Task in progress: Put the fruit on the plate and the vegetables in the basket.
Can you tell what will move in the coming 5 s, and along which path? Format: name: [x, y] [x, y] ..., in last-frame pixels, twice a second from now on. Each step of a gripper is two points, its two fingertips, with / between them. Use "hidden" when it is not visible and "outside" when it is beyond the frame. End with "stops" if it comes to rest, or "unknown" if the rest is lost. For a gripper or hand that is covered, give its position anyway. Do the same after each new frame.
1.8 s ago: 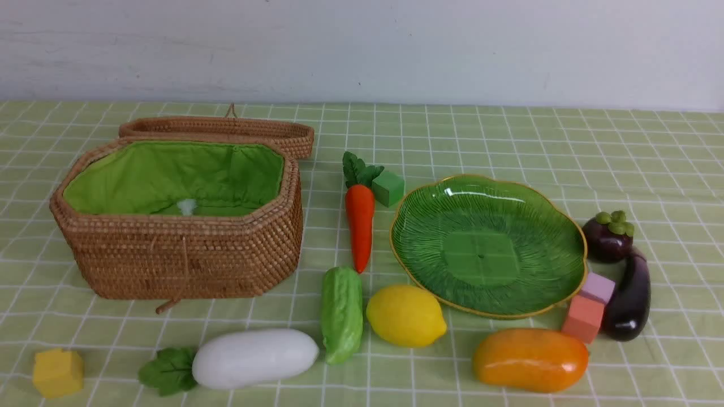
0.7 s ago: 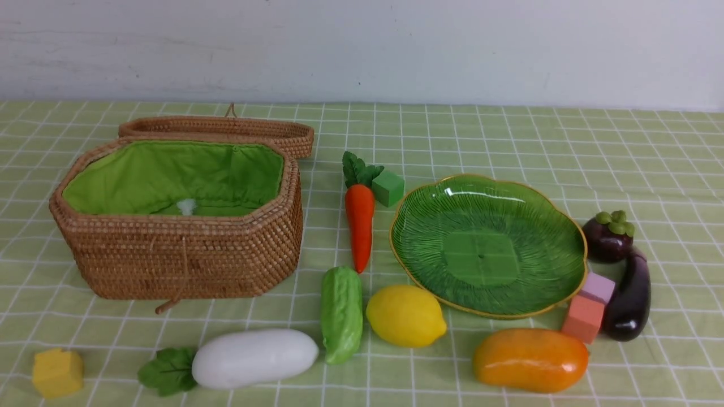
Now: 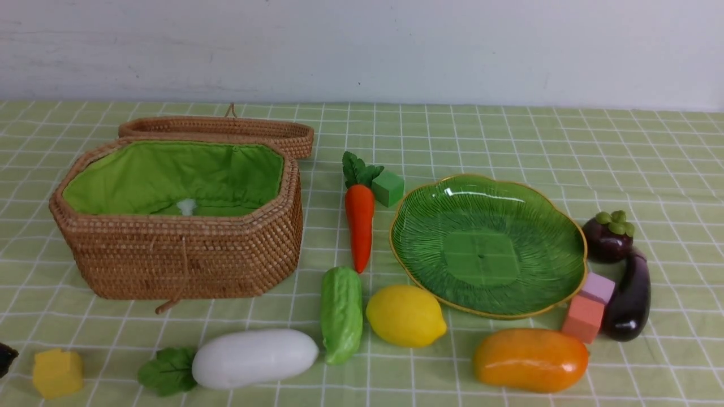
white radish: [235, 361] [235, 361] [235, 361] [235, 361] [235, 361] [235, 361] [235, 361] [235, 361] [233, 362] [230, 364] [182, 230]
robot's left gripper: outside [95, 328]/[95, 328] [153, 396]/[153, 396] [212, 380]/[212, 380] [205, 363]/[205, 363] outside [216, 366]/[216, 367] [255, 326]/[270, 387] [266, 333]/[274, 386] [258, 341]/[267, 392] [206, 116]/[236, 165]

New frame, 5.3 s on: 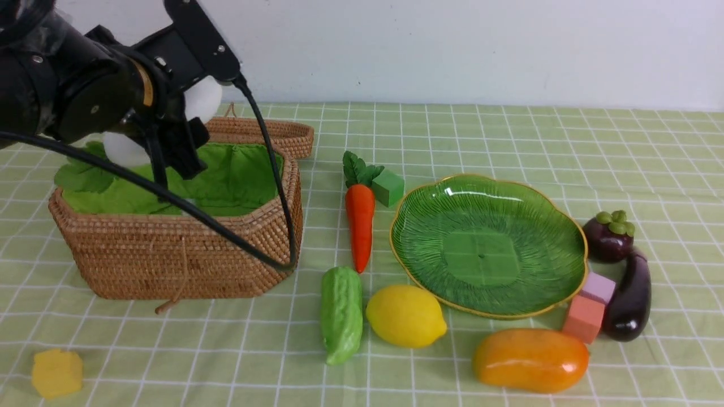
white radish: [147, 130] [177, 175] hidden hidden hidden hidden hidden [199, 197] stops
green bitter gourd: [342, 314] [342, 314] [342, 314] [342, 314] [330, 316] [317, 318] [292, 288] [215, 127] [172, 131] hidden hidden
robot's left gripper: [162, 96]/[193, 137] [168, 84]/[205, 136] [284, 257]/[284, 257] [317, 325]/[361, 339] [320, 325]/[367, 336] [314, 336]/[349, 345] [291, 331]/[331, 348] [169, 134]/[201, 164] [130, 127]/[165, 164] [128, 127]/[173, 160] [348, 285]/[348, 286]

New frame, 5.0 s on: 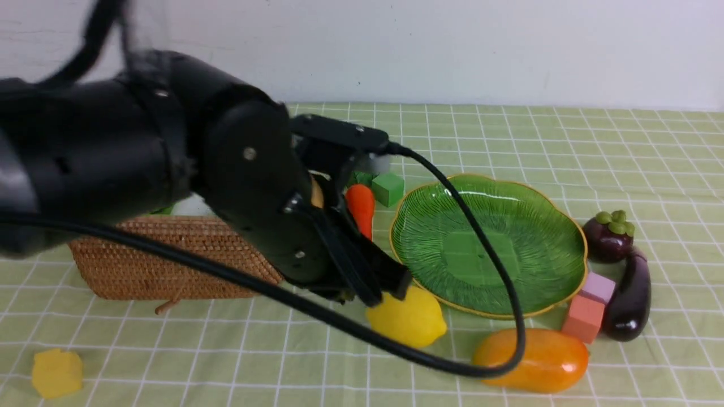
orange carrot: [361, 210] [361, 210] [361, 210] [362, 211] [367, 215] [382, 174] [401, 122] [355, 89] [270, 138] [197, 185] [173, 203]
robot's left gripper: [348, 285]/[348, 286] [364, 214]/[393, 222] [344, 208]/[377, 214] [347, 220]/[378, 226] [347, 231]/[375, 236] [351, 229]/[371, 232] [363, 152]/[387, 157] [308, 107]/[329, 125] [153, 130]/[167, 148] [145, 123]/[190, 157] [213, 78]/[213, 78]

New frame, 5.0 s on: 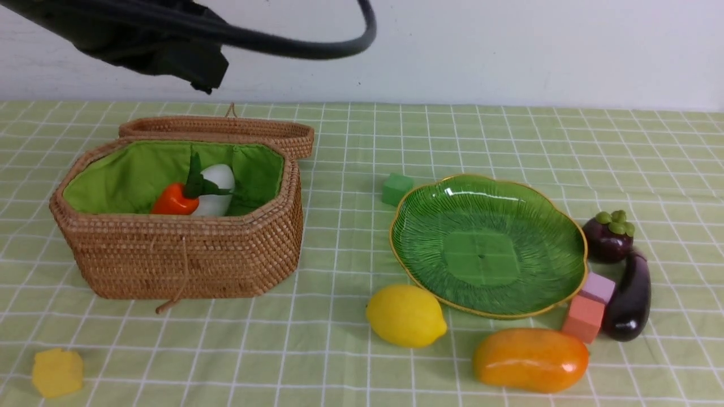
yellow lemon: [406, 315] [406, 315] [406, 315] [406, 316] [405, 321] [400, 332] [402, 337] [403, 341] [408, 344] [425, 316] [462, 247]
robot's left gripper: [214, 75]/[214, 76] [137, 317]/[137, 317] [75, 316]/[75, 316] [77, 307]/[77, 307] [80, 327]/[80, 327] [81, 331]/[81, 331] [82, 329]/[82, 329] [81, 327]/[82, 328] [81, 324]/[82, 325] [80, 316]/[82, 318] [71, 247]/[73, 249]
robot's right gripper: outside [568, 271]/[574, 264] [413, 297]/[427, 266] [390, 330]/[410, 276] [386, 345]/[402, 295] [364, 350]/[383, 301] [370, 363]/[386, 313] [372, 364]/[387, 315] [373, 364]/[388, 316] [381, 357]/[400, 310] [444, 224]/[485, 200]

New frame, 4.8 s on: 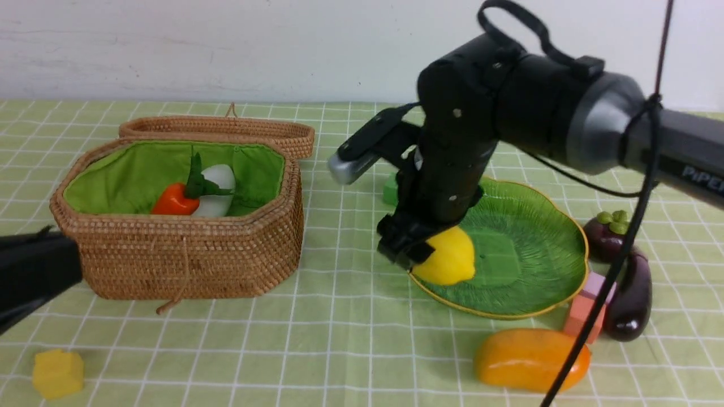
yellow lemon: [441, 254] [505, 232] [493, 237] [489, 234] stops
orange mango: [531, 360] [531, 360] [531, 360] [531, 360] [523, 362] [510, 366] [498, 371] [491, 376] [492, 381] [507, 303] [517, 203]
robot's left gripper: [72, 256]/[74, 258] [90, 258]/[93, 262] [97, 272]/[100, 276] [115, 402]/outside outside outside [114, 402]/outside [113, 378]/[118, 390] [112, 367]/[118, 379] [111, 354]/[117, 369] [87, 248]/[97, 260]
robot's right gripper: [402, 263]/[434, 226] [474, 225]/[516, 213] [482, 225]/[531, 209] [539, 287]/[558, 267] [544, 394]/[552, 332] [535, 401]/[535, 343] [512, 404]/[516, 346] outside/[505, 372] outside/[505, 373] [509, 390]/[529, 341] [495, 216]/[540, 200]

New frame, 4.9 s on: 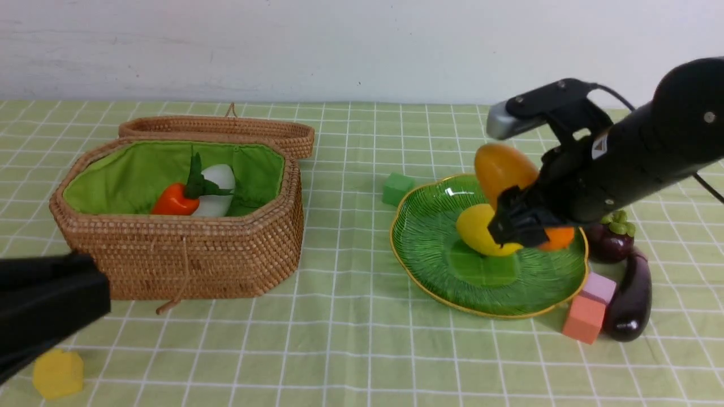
yellow lemon: [491, 231] [488, 220] [487, 211] stops
orange mango: [524, 197] [492, 229] [467, 253] [464, 246] stops
purple eggplant: [629, 296] [629, 296] [629, 296] [630, 296] [637, 294] [661, 279] [684, 264] [560, 184] [329, 126] [212, 109] [187, 102]
robot's left gripper: [97, 280]/[106, 294] [81, 231]/[92, 245] [81, 231]/[92, 245] [90, 256]/[100, 270] [94, 270]/[104, 286] [94, 270]/[105, 286] [94, 271]/[105, 287] [63, 245]/[63, 245] outside outside outside
robot's right gripper: [495, 238]/[537, 215] [493, 252]/[537, 236] [540, 202]/[587, 187] [661, 247]/[700, 255] [611, 290]/[659, 305] [618, 298]/[653, 307] [643, 273]/[682, 279] [559, 191]/[596, 195] [262, 117]/[299, 105] [172, 126]/[207, 110] [156, 100]/[189, 81]

